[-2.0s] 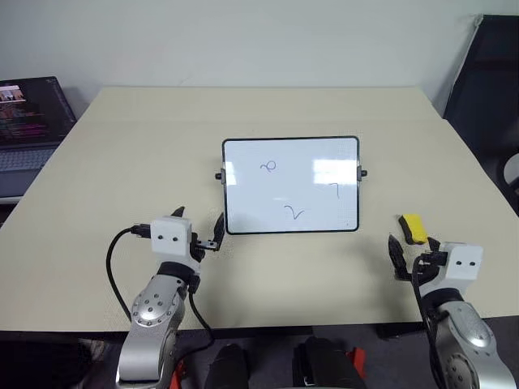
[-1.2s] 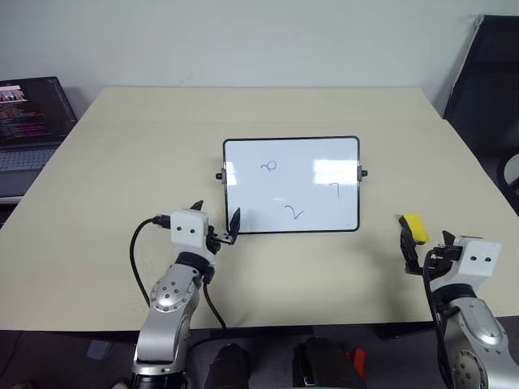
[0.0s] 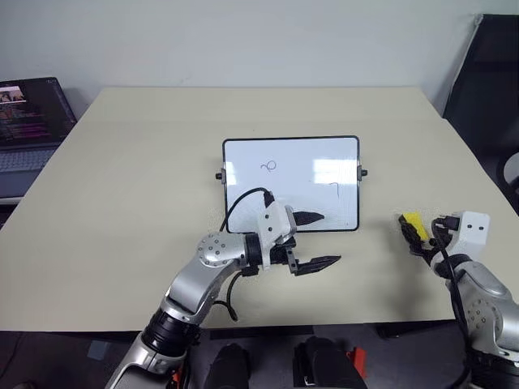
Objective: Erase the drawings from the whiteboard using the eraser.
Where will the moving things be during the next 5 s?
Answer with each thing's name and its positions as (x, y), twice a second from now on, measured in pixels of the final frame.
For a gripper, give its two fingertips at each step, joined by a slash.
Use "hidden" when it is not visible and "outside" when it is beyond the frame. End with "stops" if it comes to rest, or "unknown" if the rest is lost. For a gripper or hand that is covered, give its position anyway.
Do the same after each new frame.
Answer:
yellow and black eraser: (413, 228) (413, 229) (413, 229) (414, 229) (418, 222) (379, 190) (352, 176) (338, 182) (347, 206) (345, 188) (297, 194)
left gripper: (324, 216)/(341, 257) (319, 217)/(336, 256) (315, 218)/(332, 256) (315, 217)/(332, 255) (311, 212)/(329, 250) (292, 193)/(313, 223) (289, 188)/(311, 217) (287, 186)/(310, 216) (285, 183)/(308, 212) (272, 203)/(297, 233) (245, 209)/(273, 232)
right gripper: (401, 221)/(440, 218) (396, 222)/(434, 216) (392, 222)/(429, 214) (402, 223)/(423, 220) (407, 216)/(427, 213) (369, 188)/(389, 186) (343, 174)/(362, 171) (329, 182)/(347, 177) (339, 207)/(356, 201) (332, 186)/(352, 181) (288, 199)/(302, 187)

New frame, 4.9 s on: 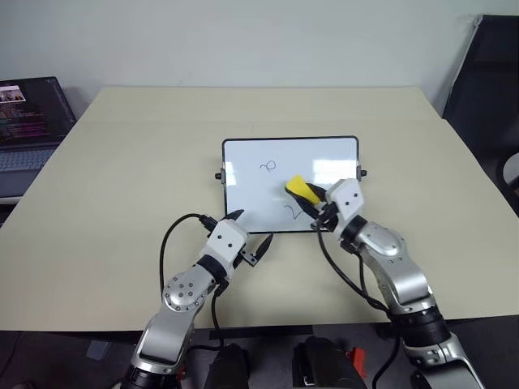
yellow and black eraser: (302, 190) (278, 208) (293, 202) (308, 195) (314, 185) (296, 181) (278, 177) (274, 172) (271, 165) (267, 157) (321, 177)
left gripper: (244, 210)/(272, 233) (247, 204)/(276, 229) (248, 198)/(277, 221) (248, 193)/(278, 214) (238, 185)/(270, 202) (238, 178)/(269, 195) (237, 172)/(269, 189) (236, 173)/(267, 190) (234, 178)/(265, 195) (232, 183)/(264, 199) (261, 190)/(288, 213)
right gripper: (292, 195)/(307, 183) (270, 213)/(282, 200) (285, 207)/(297, 194) (300, 200)/(312, 187) (305, 190)/(318, 176) (288, 186)/(300, 173) (271, 182)/(283, 169) (267, 177)/(279, 164) (264, 170)/(276, 158) (260, 162)/(272, 151) (312, 181)/(328, 171)

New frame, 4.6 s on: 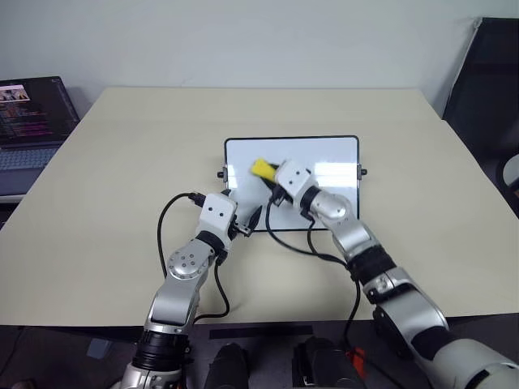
yellow and black eraser: (265, 171) (334, 179) (404, 186) (414, 218) (416, 223) (415, 223) (414, 223) (411, 224) (414, 222) (416, 220) (418, 220)
left gripper: (230, 189)/(262, 205) (269, 191)/(295, 215) (307, 193)/(328, 225) (321, 221)/(332, 259) (319, 221)/(330, 258) (319, 220)/(329, 257) (317, 218)/(327, 254) stops
right gripper: (259, 177)/(272, 164) (326, 182)/(343, 172) (392, 186)/(414, 181) (402, 216)/(423, 211) (405, 220)/(426, 216) (404, 219)/(425, 214) (402, 219)/(423, 214) (400, 219)/(421, 215) (403, 218)/(424, 214) (405, 216)/(426, 212) (408, 215)/(428, 211)

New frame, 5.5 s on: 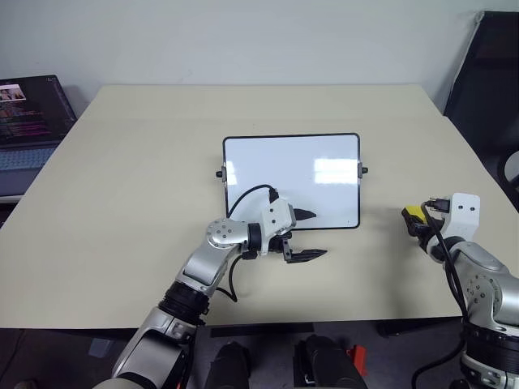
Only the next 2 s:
yellow and black eraser: (417, 220) (418, 218) (411, 220) (405, 222) (401, 224)
right gripper: (406, 215)/(427, 211) (407, 213)/(427, 209) (403, 213)/(430, 208) (398, 213)/(432, 206) (390, 212)/(437, 204)

